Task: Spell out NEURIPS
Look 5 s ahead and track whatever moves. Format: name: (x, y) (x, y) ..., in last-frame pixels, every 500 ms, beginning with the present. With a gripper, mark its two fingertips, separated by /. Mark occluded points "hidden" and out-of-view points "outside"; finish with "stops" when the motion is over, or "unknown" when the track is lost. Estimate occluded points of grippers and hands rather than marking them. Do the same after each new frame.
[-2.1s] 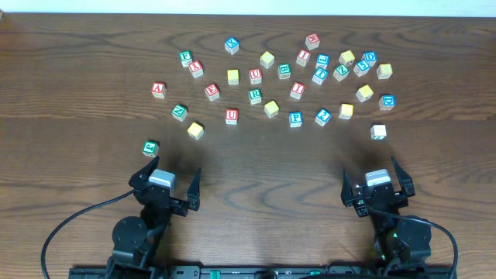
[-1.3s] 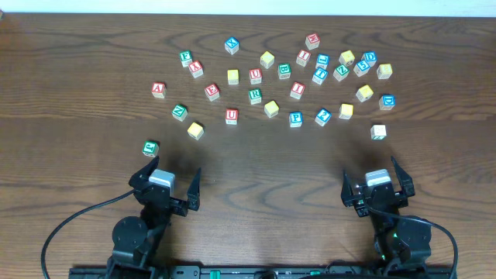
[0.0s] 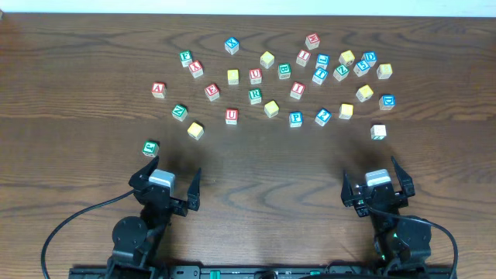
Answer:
robot's left gripper: (159, 158)/(198, 169) (159, 158)/(198, 169) (159, 158)/(198, 169) (155, 149)/(196, 160) (164, 77)/(207, 84) (158, 80)/(199, 77) (128, 68)/(166, 48) (133, 83)/(168, 59) (152, 104)/(180, 82) (155, 110)/(180, 86) (171, 118)/(196, 96)

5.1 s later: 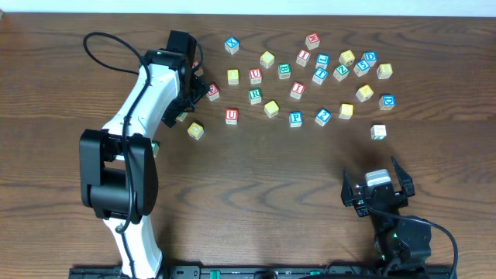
robot's left gripper: (171, 118)/(195, 96) (169, 121)/(192, 98) (172, 121)/(193, 100) (172, 117)/(193, 96) (171, 120)/(192, 100) (173, 118)/(191, 100) (176, 116)/(188, 103) (176, 113)/(185, 105) (177, 113)/(183, 107) (177, 112)/(183, 107) (169, 86)/(178, 81)

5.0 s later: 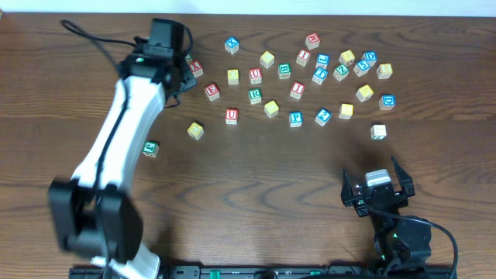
robot's left gripper: (169, 86)/(178, 81) (164, 120)/(176, 118) (200, 142)/(211, 142) (201, 157)/(211, 157) (201, 161)/(211, 161) (201, 164)/(211, 164) (203, 164)/(212, 164) (205, 159)/(215, 159) (207, 155)/(216, 155) stops

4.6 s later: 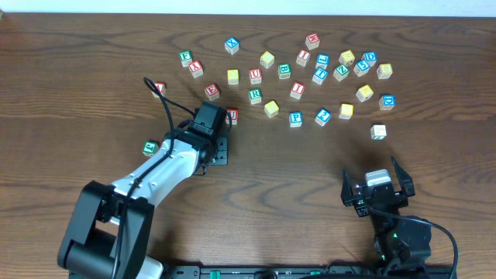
robot's left gripper: (208, 153)/(217, 153) (208, 155)/(217, 155) (208, 155)/(217, 155) (205, 158)/(218, 158) (204, 159)/(218, 159) (206, 158)/(220, 159) (207, 157)/(221, 158) (206, 155)/(221, 156) (203, 156)/(219, 158) (203, 144)/(220, 145) (185, 80)/(221, 82)

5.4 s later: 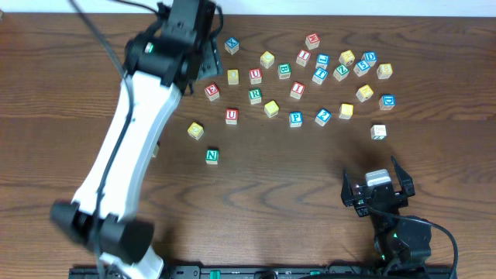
robot's left gripper: (171, 63)/(206, 57) (184, 65)/(213, 53) (192, 82)/(218, 71) (197, 83)/(222, 71) (202, 89)/(224, 78) (203, 94)/(225, 82) (202, 99)/(224, 87) (200, 99)/(221, 88) (201, 94)/(223, 83) (201, 94)/(223, 83) (201, 98)/(222, 87)

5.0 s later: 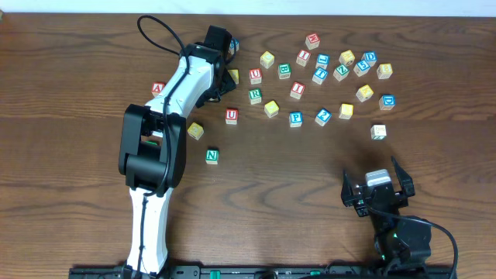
robot's left gripper: (201, 98)/(222, 87) (205, 96)/(219, 89) (206, 97)/(217, 91) (207, 97)/(216, 92) (207, 97)/(216, 93) (207, 97)/(215, 94) (202, 75)/(211, 72) (176, 84)/(188, 82) (194, 125)/(206, 124) (215, 157)/(225, 157) (221, 160)/(231, 160)

